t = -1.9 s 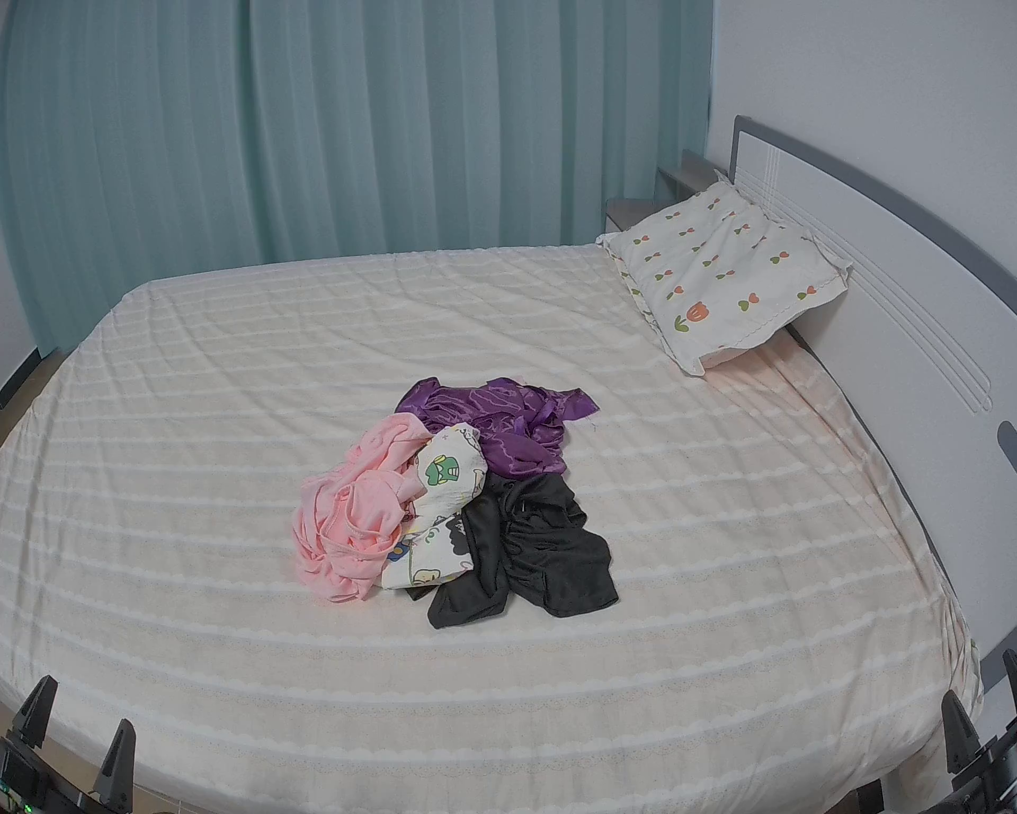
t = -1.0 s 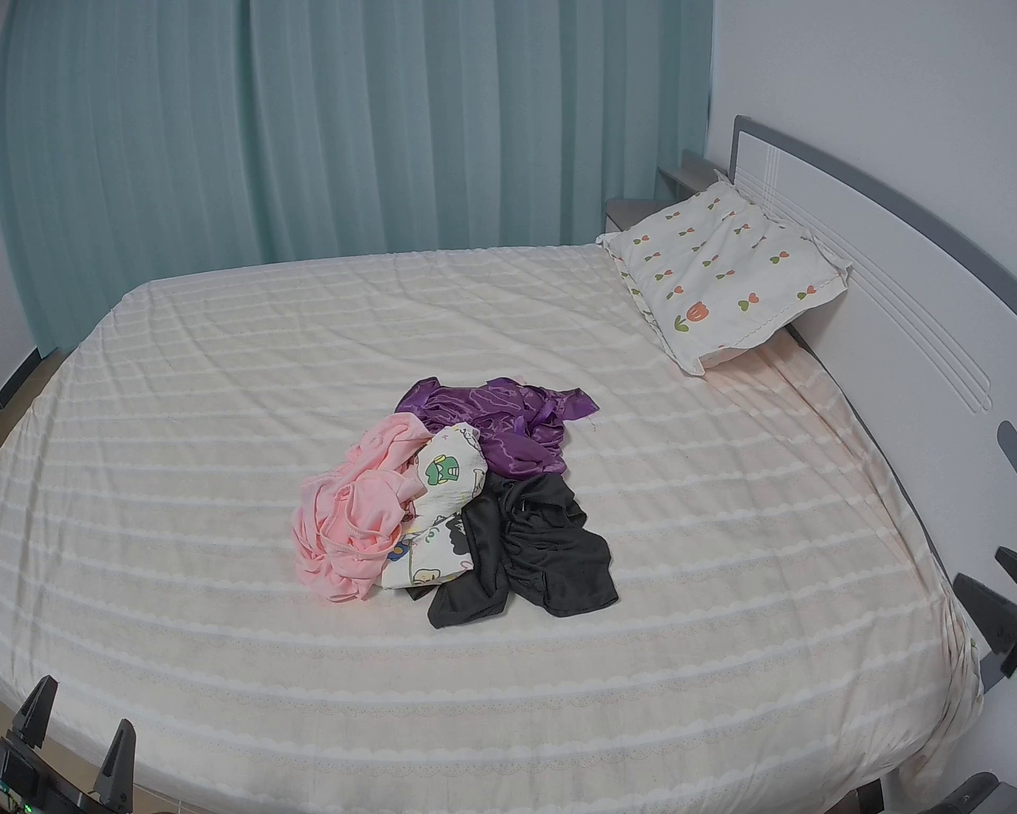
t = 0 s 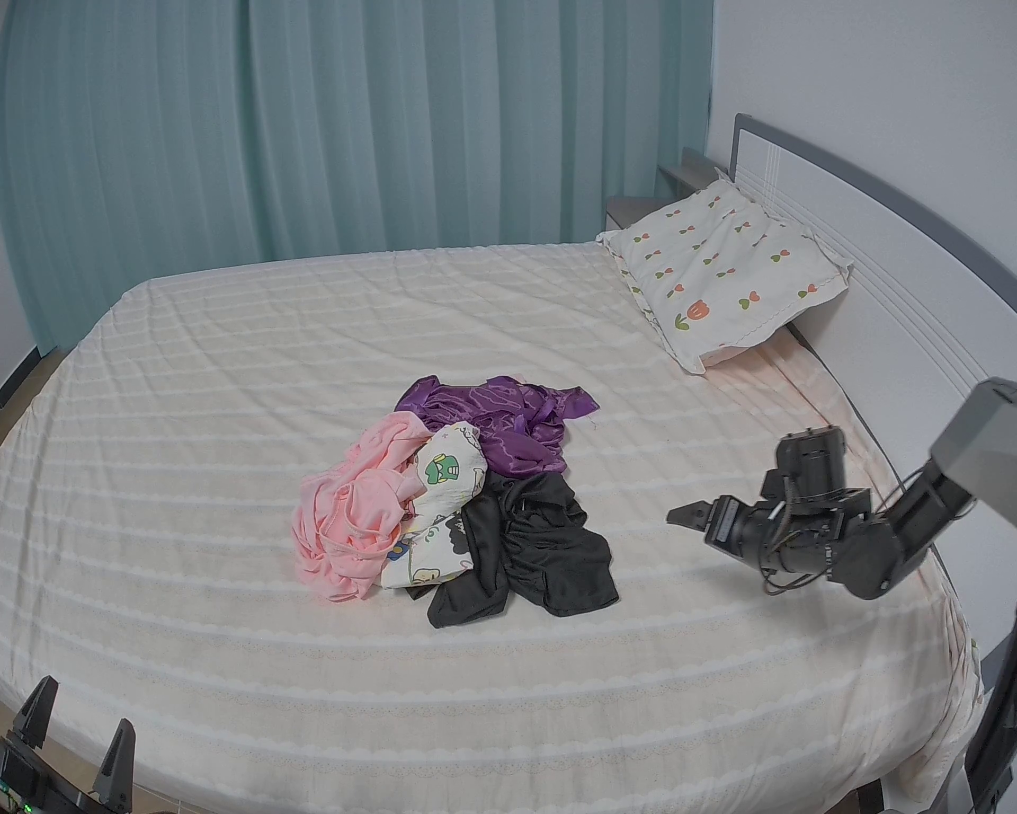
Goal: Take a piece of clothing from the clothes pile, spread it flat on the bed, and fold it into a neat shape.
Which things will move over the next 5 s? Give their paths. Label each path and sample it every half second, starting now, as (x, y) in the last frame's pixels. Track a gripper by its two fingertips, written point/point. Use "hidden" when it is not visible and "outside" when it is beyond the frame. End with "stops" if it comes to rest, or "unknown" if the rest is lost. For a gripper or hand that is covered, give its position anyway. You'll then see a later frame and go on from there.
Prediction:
robot's left gripper: (53, 680)/(125, 720) (53, 680)/(124, 720) (53, 680)/(124, 720) (52, 679)/(126, 721) (30, 655)/(94, 696) (97, 597)/(164, 632) (249, 590)/(327, 602) (381, 605)/(458, 603) (431, 604)/(502, 600) (433, 599)/(503, 594) (467, 581)/(473, 580)
robot's right gripper: (673, 515)/(729, 544) (575, 540)/(632, 563) (541, 569)/(599, 584) (573, 588)/(577, 590) (614, 606)/(617, 608) (621, 593)/(624, 596) (624, 592)/(627, 594) (627, 591)/(631, 594) (627, 595)/(630, 598) (626, 596)/(629, 599) (623, 566)/(626, 569)

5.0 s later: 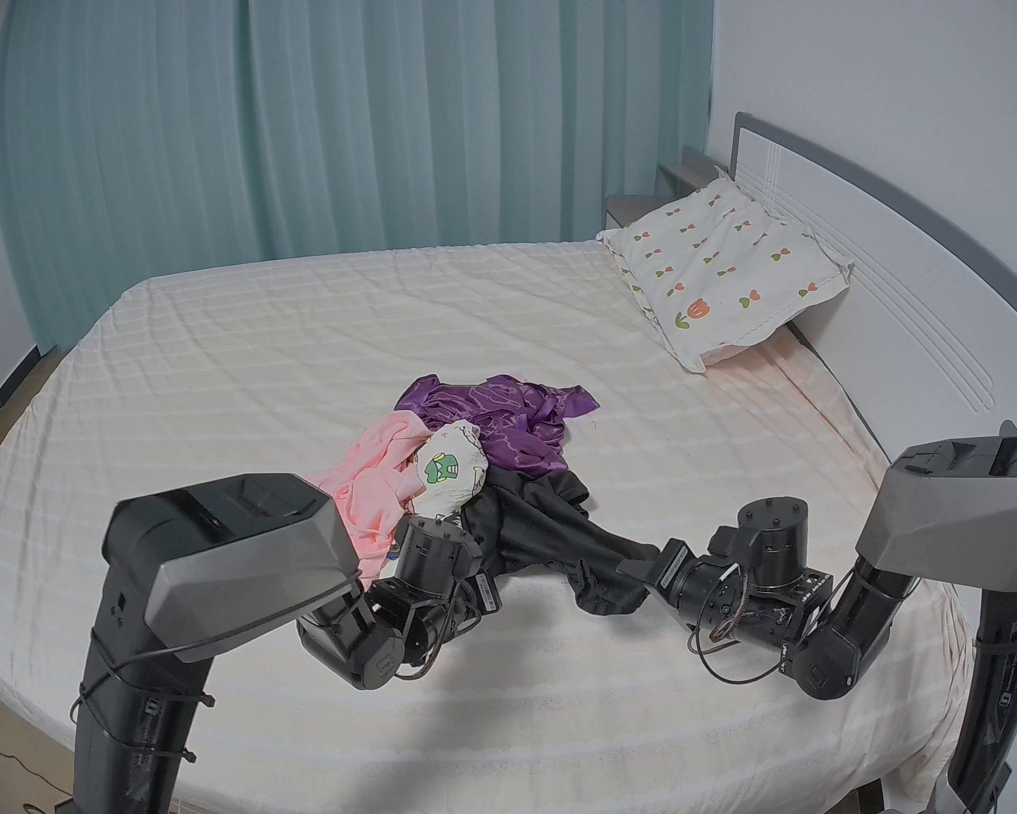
black T-shirt: (536, 539) (540, 485) (528, 399) (526, 479) (522, 513) (528, 516) (532, 512) (532, 518) (526, 528) (519, 533) (515, 538)
pink garment: (358, 510) (358, 510) (358, 510) hidden (363, 498) (380, 482) (414, 481) (464, 479) (528, 477) (591, 476) (652, 473)
robot's left gripper: (467, 581)/(473, 580) (430, 428)/(437, 425) (303, 286)/(309, 280) (294, 395)/(300, 390) (308, 446)/(313, 441) (307, 478)/(312, 473) (299, 476)/(304, 471) (285, 465)/(290, 459) (278, 464)/(282, 459) (271, 465)/(276, 460) (266, 465)/(271, 459)
robot's right gripper: (623, 566)/(626, 569) (677, 400)/(678, 404) (766, 224)/(766, 229) (748, 349)/(748, 353) (723, 396)/(724, 400) (718, 403)/(719, 406) (719, 399)/(720, 403) (718, 399)/(719, 402) (711, 405)/(711, 409) (706, 413)/(707, 417) (700, 416)/(701, 420)

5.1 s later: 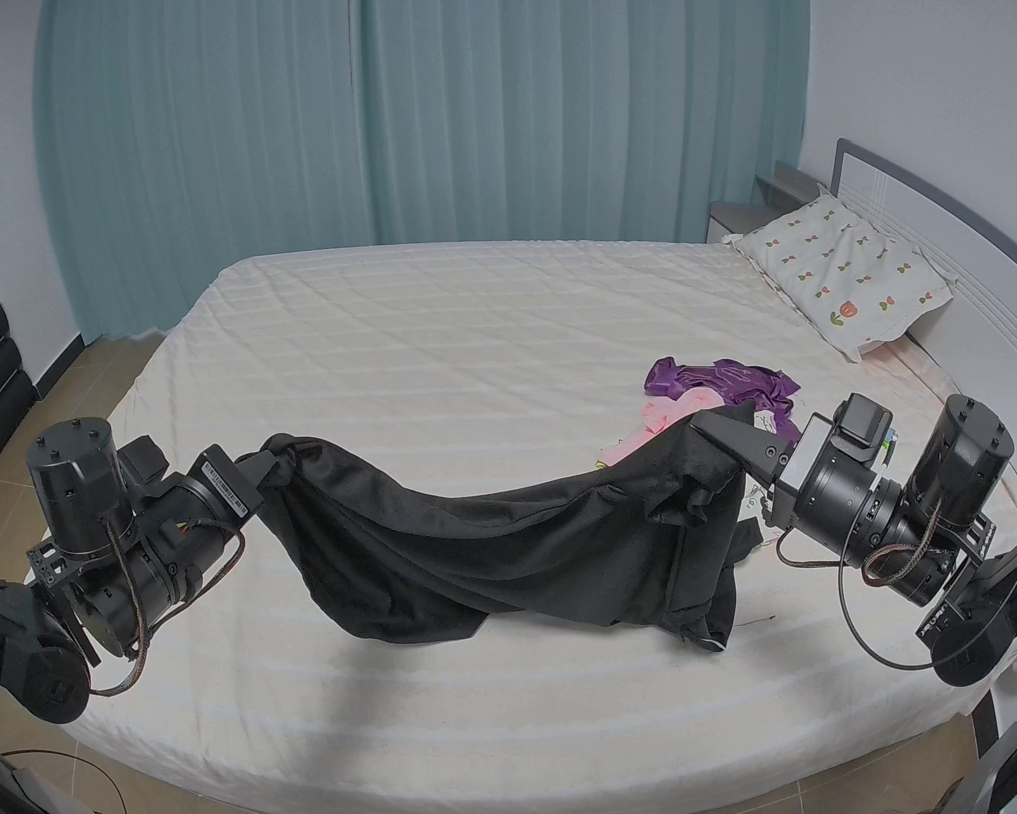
black T-shirt: (515, 539) (512, 543) (513, 545) (522, 526) (552, 463) (562, 445) (558, 458) (550, 490) (551, 560) (555, 599) (555, 601)
pink garment: (664, 472) (722, 472) (764, 466) (769, 453) hidden hidden hidden (774, 444) (780, 471) stops
robot's left gripper: (265, 464)/(269, 459) (260, 464)/(264, 459) (267, 471)/(272, 466) (279, 480)/(284, 475) (280, 443)/(285, 437) (259, 308)/(265, 299) (304, 328)/(310, 321) (347, 376)/(351, 370) (374, 433)/(379, 428) (339, 454)/(384, 403) (320, 497)/(365, 447)
robot's right gripper: (699, 417)/(700, 420) (697, 420)/(698, 423) (700, 424)/(701, 427) (713, 417)/(714, 420) (802, 300)/(802, 306) (891, 38)/(891, 45) (813, 127)/(814, 132) (743, 248)/(745, 252) (696, 349)/(698, 353) (678, 368)/(718, 411) (710, 435)/(752, 476)

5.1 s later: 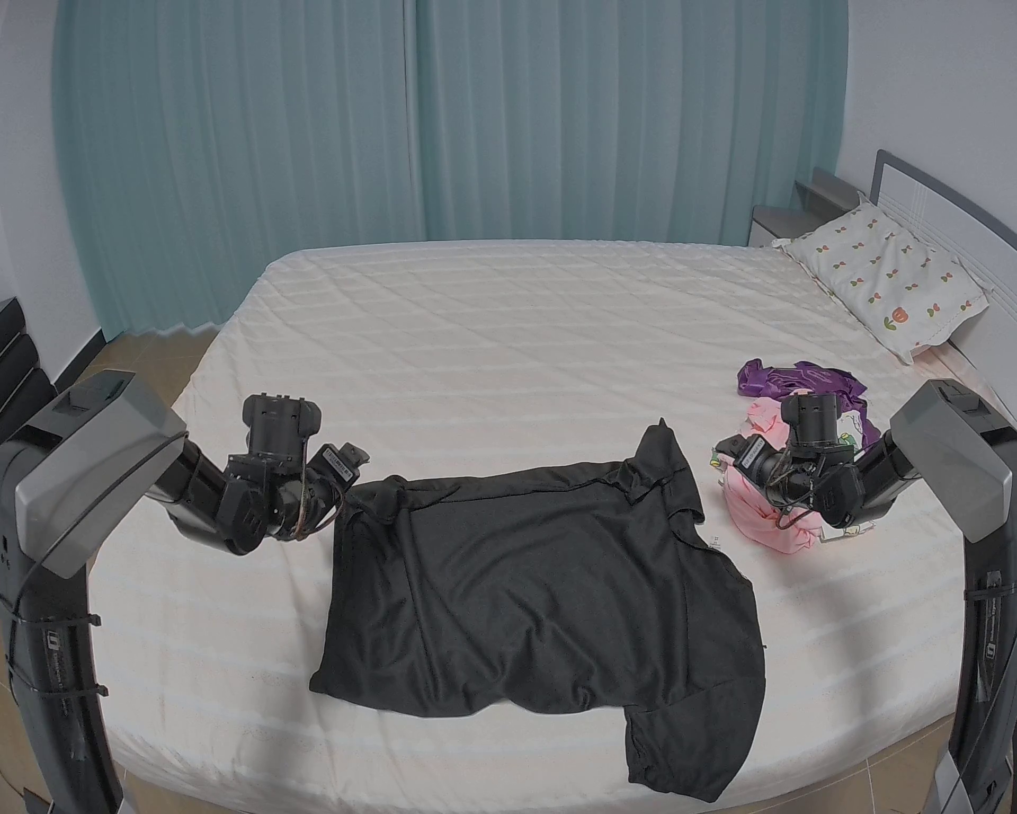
black T-shirt: (555, 601) (555, 601) (555, 601) (555, 601) (554, 598) (553, 587) (552, 581) (552, 575) stops
pink garment: (782, 475) (780, 469) (815, 447) (828, 463) (827, 463) (823, 455) (821, 451) stops
robot's left gripper: (317, 510)/(363, 459) (302, 545)/(342, 485) (298, 553)/(337, 492) (302, 567)/(340, 507) (301, 589)/(341, 530) (295, 639)/(342, 590) (312, 649)/(367, 612) (313, 661)/(372, 631) (335, 657)/(338, 655) (316, 674)/(320, 673) (312, 674)/(316, 673)
robot's right gripper: (720, 447)/(761, 488) (761, 483)/(802, 520) (856, 452)/(859, 456) (857, 452)/(887, 487) (832, 499)/(871, 536) (802, 558)/(838, 598) (757, 602)/(792, 642) (740, 625)/(779, 660) (733, 647)/(777, 676) (721, 650)/(768, 672) (728, 659)/(734, 662)

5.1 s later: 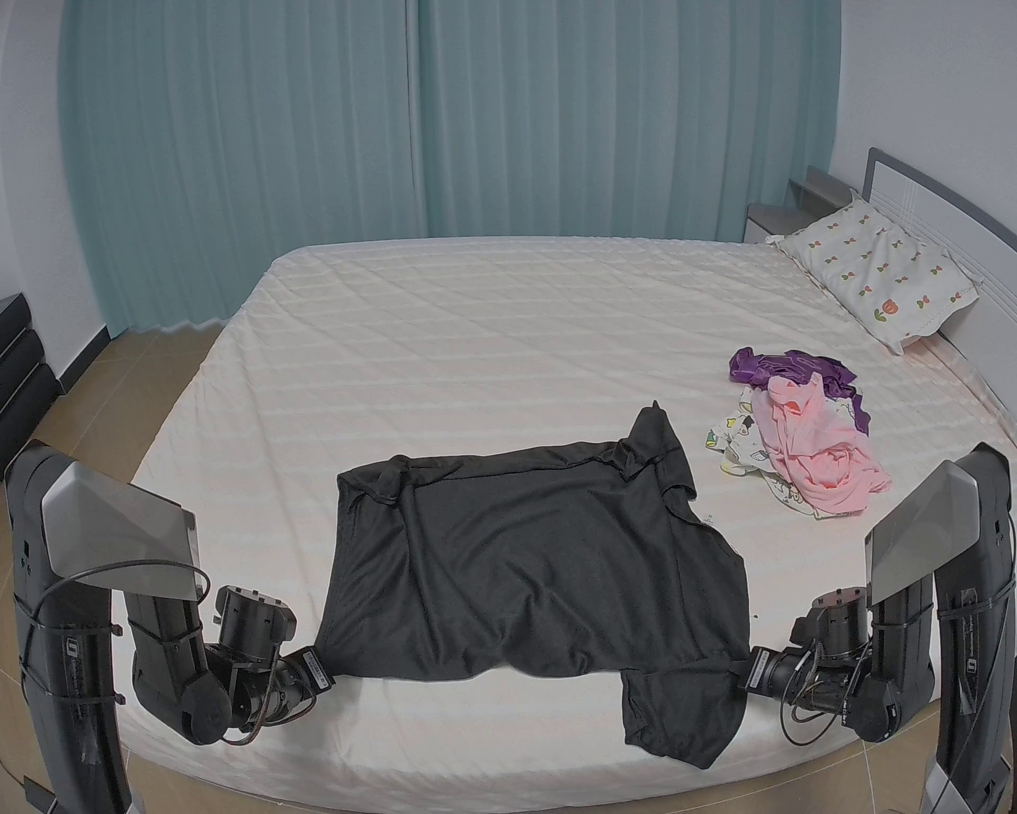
black T-shirt: (547, 574) (553, 589) (560, 603) (564, 612) (564, 613) (564, 620) (565, 639) (563, 635) stops
pink garment: (818, 445) (818, 445) (818, 445) (818, 445) (819, 446) (822, 452) (829, 467) stops
robot's left gripper: (312, 674)/(315, 673) (302, 687)/(306, 686) (290, 725)/(294, 725) (290, 734)/(304, 733) (261, 703)/(330, 691) (275, 637)/(336, 609) (316, 578)/(374, 545) (350, 578)/(415, 561) (323, 516)/(385, 505) (300, 486)/(358, 470) (301, 522)/(352, 488)
robot's right gripper: (735, 665)/(737, 666) (780, 666)/(782, 666) (794, 682)/(797, 682) (791, 691)/(801, 690) (776, 644)/(823, 657) (767, 629)/(810, 651) (760, 634)/(802, 656) (757, 635)/(799, 659) (757, 635)/(799, 658) (757, 636)/(799, 660) (759, 593)/(795, 626)

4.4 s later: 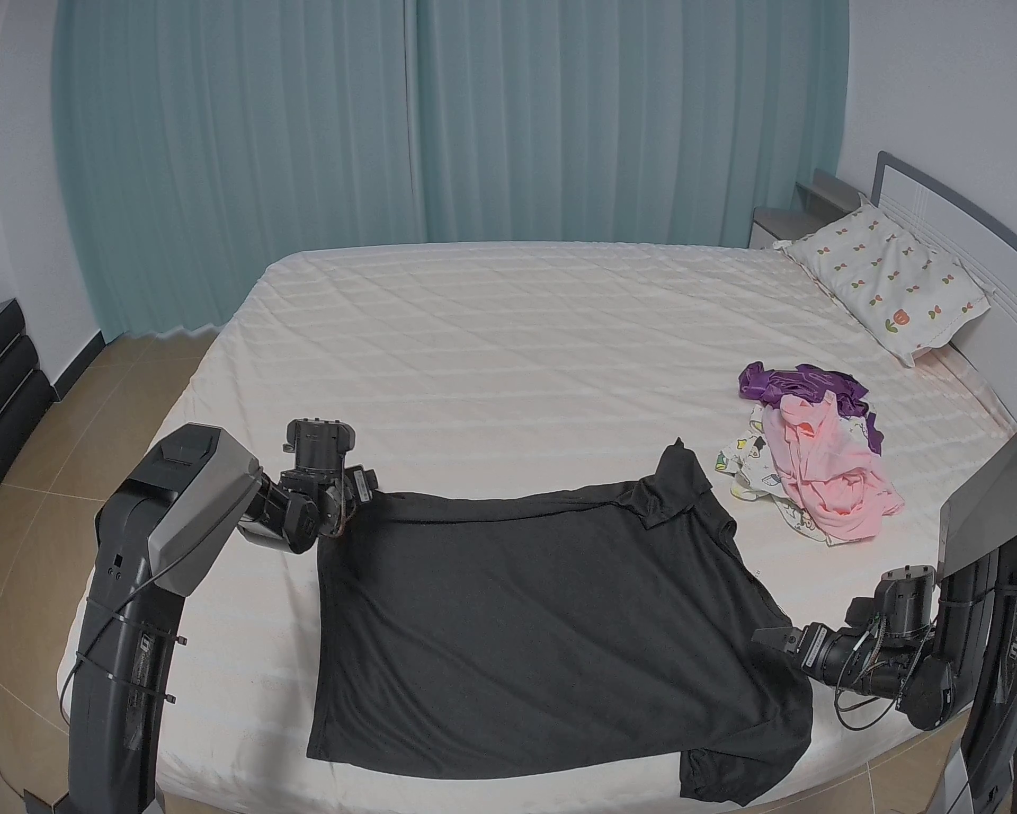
robot's left gripper: (305, 490)/(364, 475) (302, 511)/(353, 479) (295, 546)/(345, 508) (311, 568)/(356, 519) (316, 589)/(359, 539) (316, 597)/(357, 547) stops
robot's right gripper: (757, 635)/(799, 659) (759, 610)/(797, 641) (732, 520)/(771, 562) (678, 461)/(717, 508) (652, 473)/(692, 517) (648, 370)/(678, 418) (653, 424)/(685, 470) (638, 462)/(677, 505) (627, 451)/(667, 492) (621, 379)/(652, 426) (630, 428)/(671, 466)

